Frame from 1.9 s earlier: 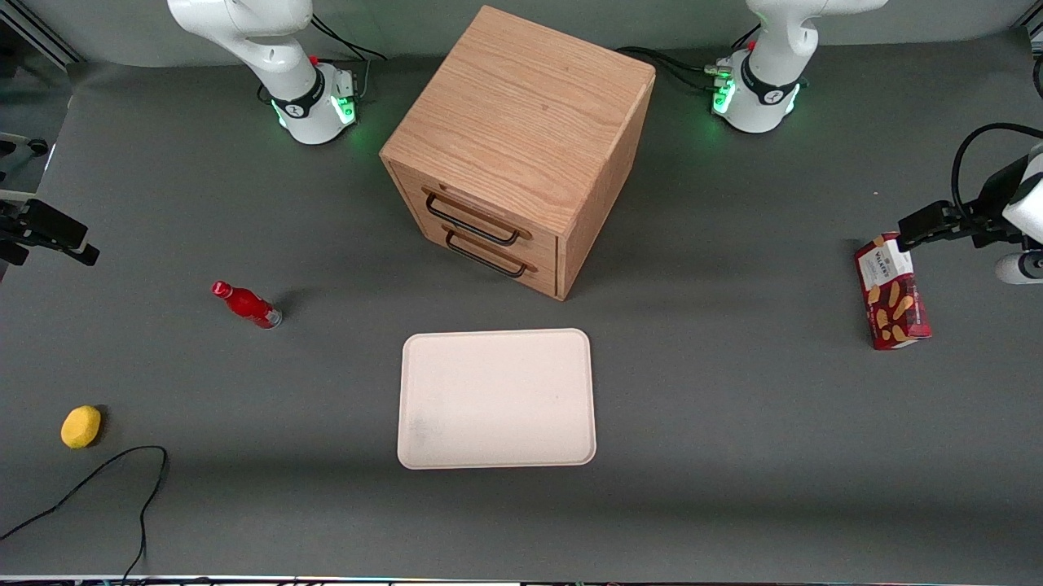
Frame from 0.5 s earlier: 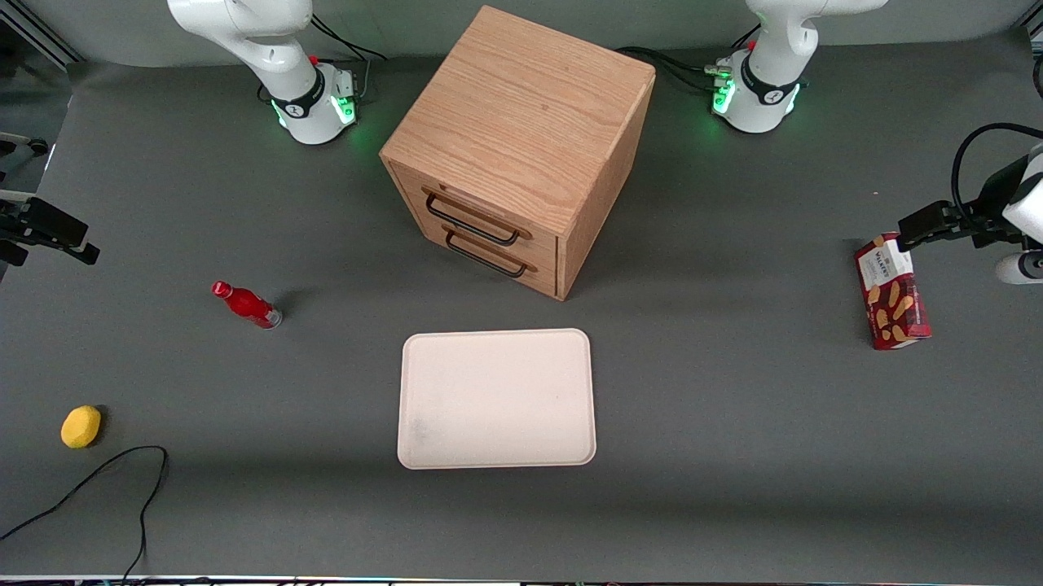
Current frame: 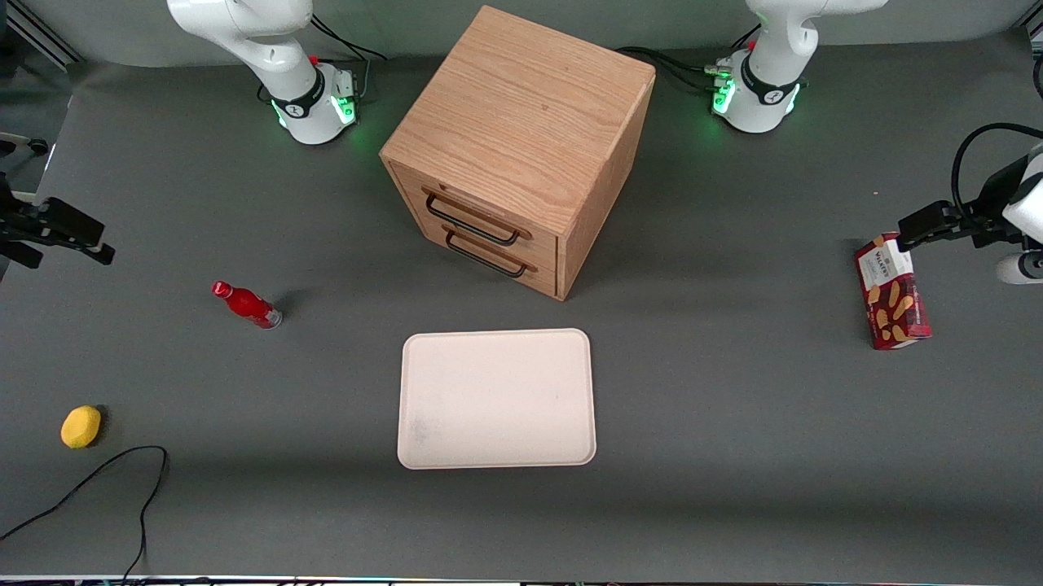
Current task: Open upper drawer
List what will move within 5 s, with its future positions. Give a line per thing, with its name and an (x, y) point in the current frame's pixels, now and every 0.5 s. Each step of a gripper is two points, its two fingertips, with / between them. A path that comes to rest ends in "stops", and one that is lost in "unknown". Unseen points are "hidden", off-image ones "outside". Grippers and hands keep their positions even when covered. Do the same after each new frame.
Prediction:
gripper: (41, 263)/(108, 259) (117, 272)/(184, 261) (210, 273)/(274, 251) (276, 266)/(337, 238) (353, 250)/(407, 215) (382, 245)/(430, 205) (396, 245)/(438, 201) (414, 239)/(451, 192) (412, 243)/(446, 194) (418, 241)/(449, 191) (432, 250)/(460, 203)

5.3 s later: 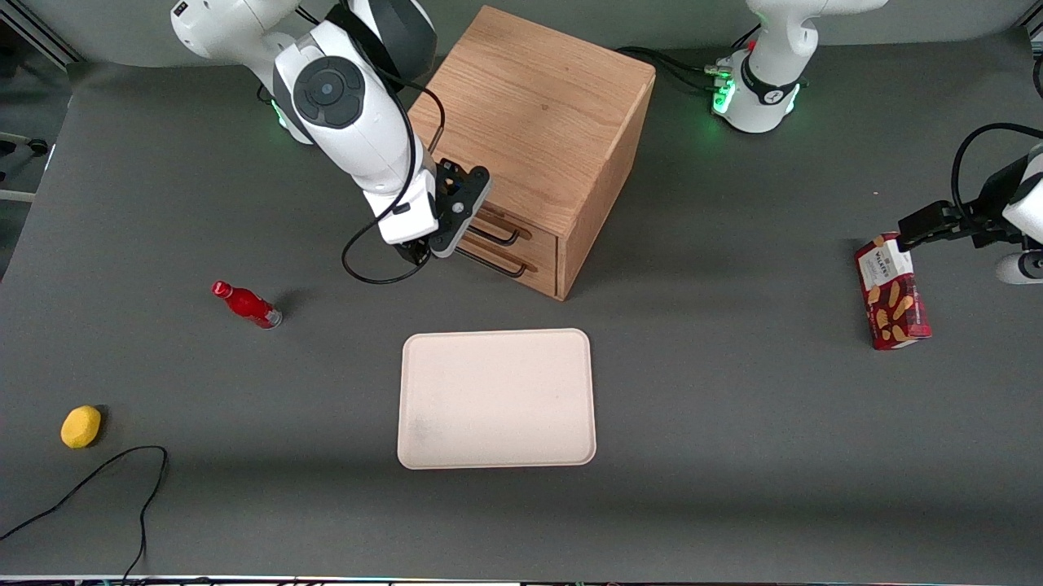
gripper: (434, 254)/(463, 208) (436, 263)/(465, 218) (439, 268)/(467, 224) (441, 271)/(469, 227) (443, 272)/(470, 229) (447, 276)/(474, 234) (447, 276)/(474, 234) (446, 275)/(472, 232) (442, 273)/(469, 230) (445, 276)/(471, 232) (438, 286)/(464, 243)

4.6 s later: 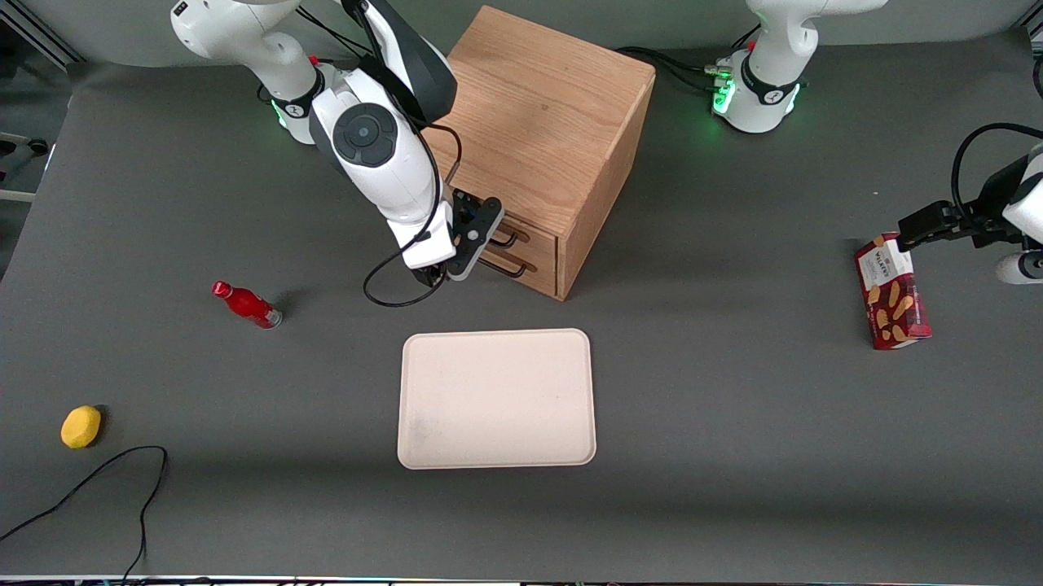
upper wooden drawer with black handle: (504, 169) (499, 178) (495, 185) (491, 192) (485, 202) (481, 209) (476, 217) (471, 227) (466, 234) (461, 242) (458, 247)
gripper: (445, 277)/(472, 233) (436, 288)/(462, 245) (427, 296)/(454, 253) (424, 307)/(451, 263) (413, 319)/(440, 274) (410, 325)/(437, 280) (398, 338)/(425, 292) (393, 346)/(420, 301) (384, 355)/(413, 310) (370, 363)/(400, 318) (369, 367)/(400, 322)

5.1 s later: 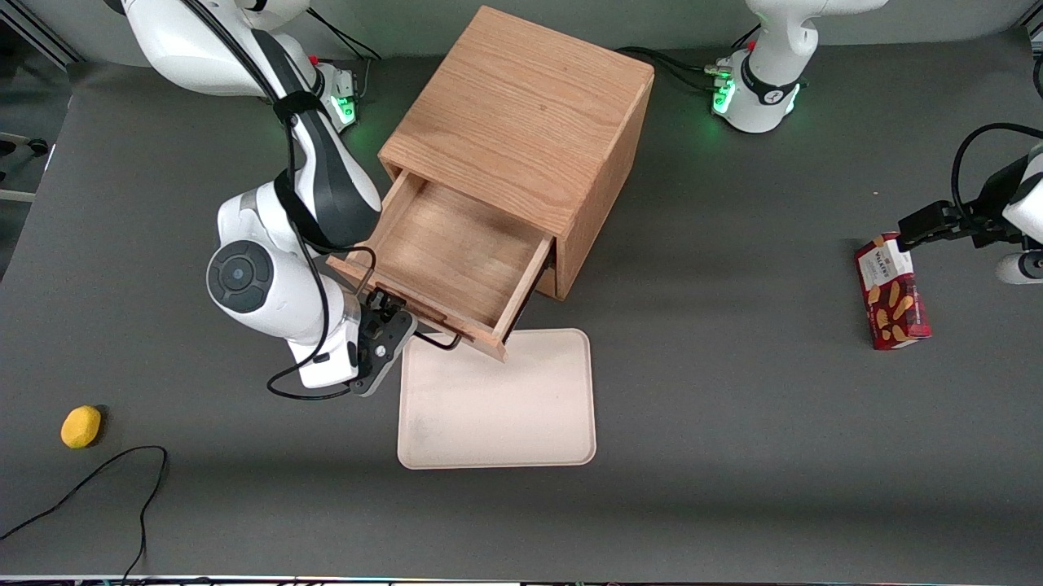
upper wooden drawer with black handle: (458, 247) (453, 254) (448, 264) (443, 272) stops
gripper: (369, 369)/(400, 324) (364, 378)/(396, 333) (354, 391)/(388, 347) (349, 399)/(383, 355) (345, 403)/(379, 359) (344, 402)/(377, 357) (331, 395)/(365, 348) (309, 376)/(346, 326) (280, 344)/(323, 294) (213, 301)/(268, 255) (133, 278)/(193, 238)

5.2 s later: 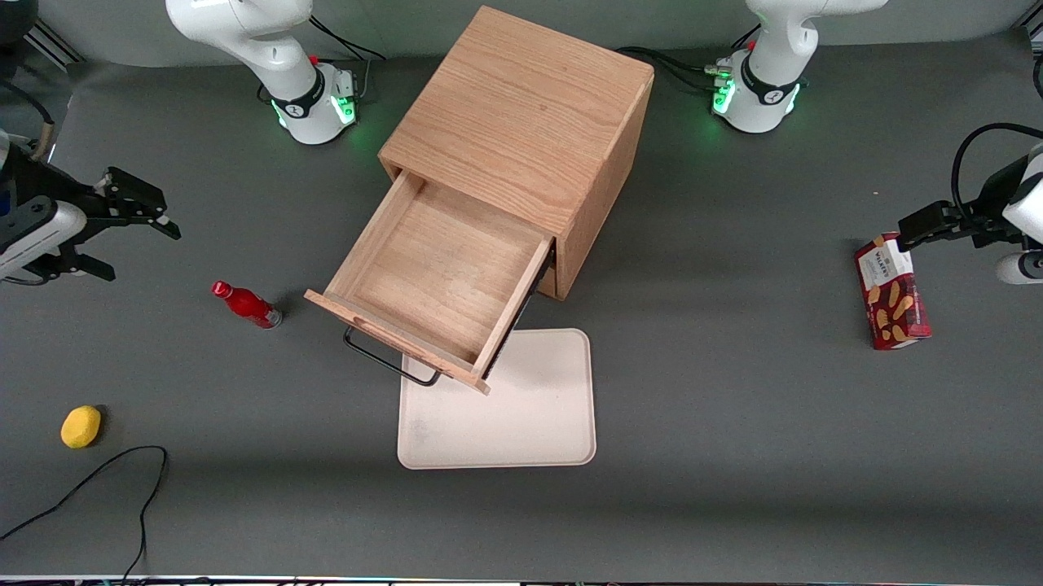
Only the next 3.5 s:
gripper: (115, 273)/(175, 236) (89, 263)/(155, 237) (70, 258)/(136, 246) (57, 255)/(122, 252) (29, 255)/(92, 257) (28, 255)/(91, 257) (39, 249)/(101, 250) (39, 244)/(102, 245)

